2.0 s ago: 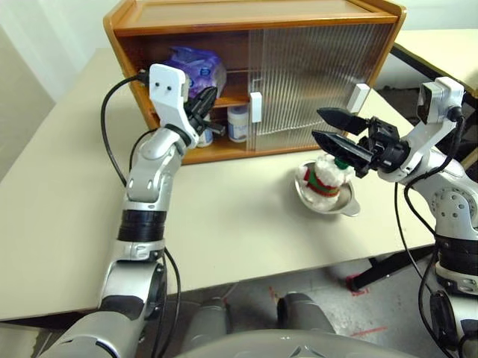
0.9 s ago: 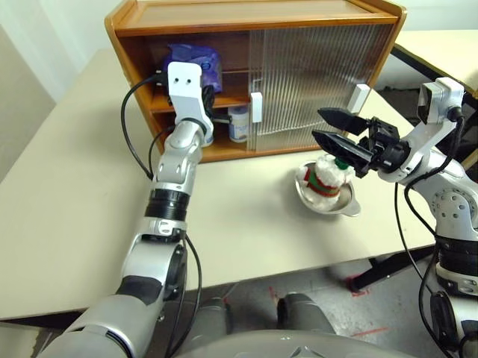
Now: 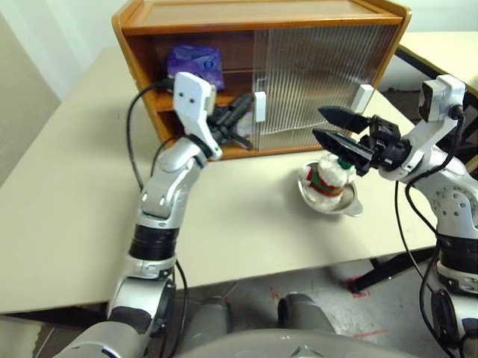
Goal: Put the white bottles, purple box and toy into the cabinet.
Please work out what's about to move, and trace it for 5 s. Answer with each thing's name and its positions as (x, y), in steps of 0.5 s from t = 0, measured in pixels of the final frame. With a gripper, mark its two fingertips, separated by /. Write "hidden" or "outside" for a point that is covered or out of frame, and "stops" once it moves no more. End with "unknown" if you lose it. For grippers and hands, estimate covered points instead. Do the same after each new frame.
purple tissue pack: (194, 69) (191, 71) (190, 71) (187, 72) (183, 72) (184, 72) (186, 72) stops
ribbed glass sliding door: (308, 88) (305, 89) (304, 89) (297, 88) (259, 91) (220, 94) (198, 95) stops
ribbed glass sliding door: (316, 88) (313, 88) (311, 88) (308, 87) (303, 87) (301, 88) (304, 88) (311, 88) stops
white plush toy with green hat: (327, 181) (325, 181) (324, 181) (322, 179) (318, 177) (317, 176) (319, 177) (324, 181) stops
steel bowl: (329, 188) (326, 188) (326, 188) (323, 186) (319, 184) (318, 183) (320, 185) (326, 188) stops
left gripper: (245, 95)/(252, 95) (266, 101)/(272, 102) (268, 103)/(273, 104) (255, 107)/(260, 109) (219, 105)/(225, 106) (181, 104)/(186, 105) (180, 104)/(189, 107) (239, 103)/(254, 110) (242, 107)/(261, 135) (227, 112)/(247, 138) (222, 111)/(245, 136)
right gripper: (312, 130)/(318, 109) (313, 132)/(319, 110) (314, 133)/(320, 111) (314, 133)/(320, 110) (314, 132)/(318, 109) (311, 131)/(315, 109) (307, 132)/(310, 110) (306, 130)/(310, 109) (333, 112)/(345, 99) (366, 100)/(370, 98) (366, 98)/(368, 95)

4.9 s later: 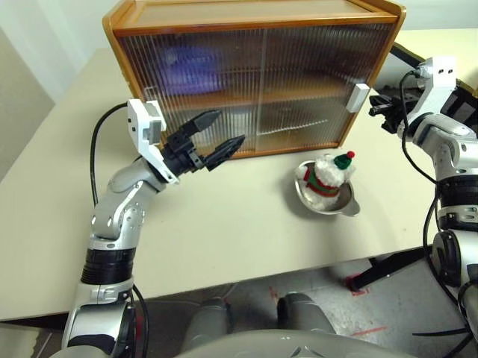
ribbed glass sliding door: (311, 88) (299, 88) (278, 90) (243, 92) (215, 93) (210, 94) (211, 94) stops
right gripper: (369, 98)/(372, 96) (352, 94)/(354, 91) (330, 94)/(332, 90) (297, 102)/(299, 97) (274, 108)/(275, 102) (282, 113)/(277, 98) (324, 114)/(343, 104) (327, 164)/(347, 152) (328, 191)/(349, 179) (326, 187)/(347, 178) (326, 185)/(345, 179)

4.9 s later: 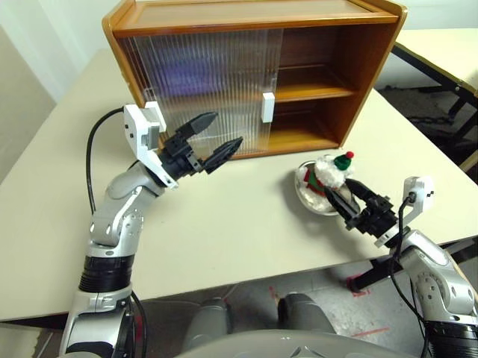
white plush toy with green hat: (324, 181) (325, 179) (341, 124) (332, 88) (318, 68) (309, 63) (307, 60) (308, 65) (306, 66) (308, 65) (309, 62)
right gripper: (324, 186)/(345, 179) (335, 180)/(344, 178) (355, 128)/(363, 126) (344, 90)/(353, 87) (330, 67)/(338, 64) (318, 60)/(324, 56) (314, 61)/(333, 51) (325, 116)/(344, 109) (354, 160)/(363, 151) (367, 189)/(373, 174) (351, 210)/(356, 189)

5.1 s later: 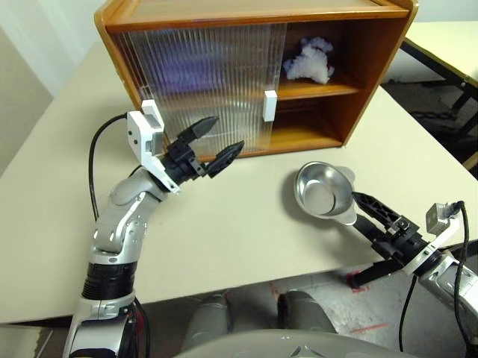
purple tissue pack: (189, 69) (189, 66) (197, 66) (197, 66) (197, 66) (197, 66) (197, 66) (197, 66) (201, 66) stops
ribbed glass sliding door: (200, 92) (200, 90) (208, 89) (208, 89) (208, 89) (208, 89) (208, 89) (208, 89) (212, 89) stops
ribbed glass sliding door: (215, 91) (217, 89) (225, 89) (225, 89) (223, 89) (226, 89) (224, 89) (225, 89) (228, 89) stops
white plush toy with green hat: (309, 61) (312, 58) (320, 59) (320, 59) (316, 60) (320, 60) (318, 60) (319, 60) (323, 60) stops
steel bowl: (325, 191) (327, 191) (332, 192) (331, 192) (326, 190) (326, 139) (318, 131) (308, 120) (307, 115) (312, 114) (311, 116)
left gripper: (219, 117)/(244, 141) (219, 117)/(244, 141) (217, 116)/(243, 139) (217, 115)/(243, 138) (216, 113)/(242, 137) (217, 113)/(242, 137) (213, 112)/(240, 136) (208, 112)/(235, 135) (202, 110)/(231, 134) (200, 109)/(230, 133) (203, 107)/(232, 130)
right gripper: (348, 215)/(352, 192) (347, 219)/(350, 198) (348, 227)/(353, 208) (348, 225)/(350, 216) (344, 215)/(344, 210) (340, 167)/(340, 160) (327, 156)/(328, 150) (312, 139)/(313, 133) (308, 132)/(311, 126) (306, 128)/(311, 119) (307, 128)/(317, 108)

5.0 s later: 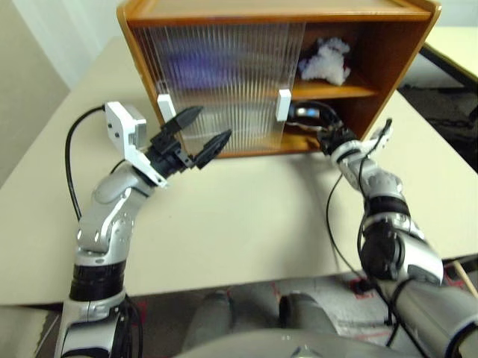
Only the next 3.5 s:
purple tissue pack: (202, 66) (194, 67) (195, 69) stops
ribbed glass sliding door: (213, 89) (206, 92) stops
ribbed glass sliding door: (232, 89) (220, 91) (222, 92) (235, 92) (292, 89) (302, 89) (312, 89) (316, 89)
white plush toy with green hat: (326, 62) (312, 63) (313, 66) (314, 66) (311, 65) stops
steel bowl: (311, 116) (301, 116) (302, 119) (302, 119) (299, 119) stops
left gripper: (203, 107)/(232, 130) (208, 110)/(235, 133) (208, 108)/(235, 132) (208, 107)/(235, 131) (211, 107)/(238, 131) (200, 121)/(229, 140) (189, 134)/(220, 148) (171, 148)/(204, 156)
right gripper: (307, 128)/(317, 108) (264, 157)/(279, 153) (248, 119)/(252, 118) (272, 105)/(276, 103) (324, 101)/(329, 99) (325, 123)/(342, 118) (325, 145)/(354, 138) (330, 163)/(361, 155)

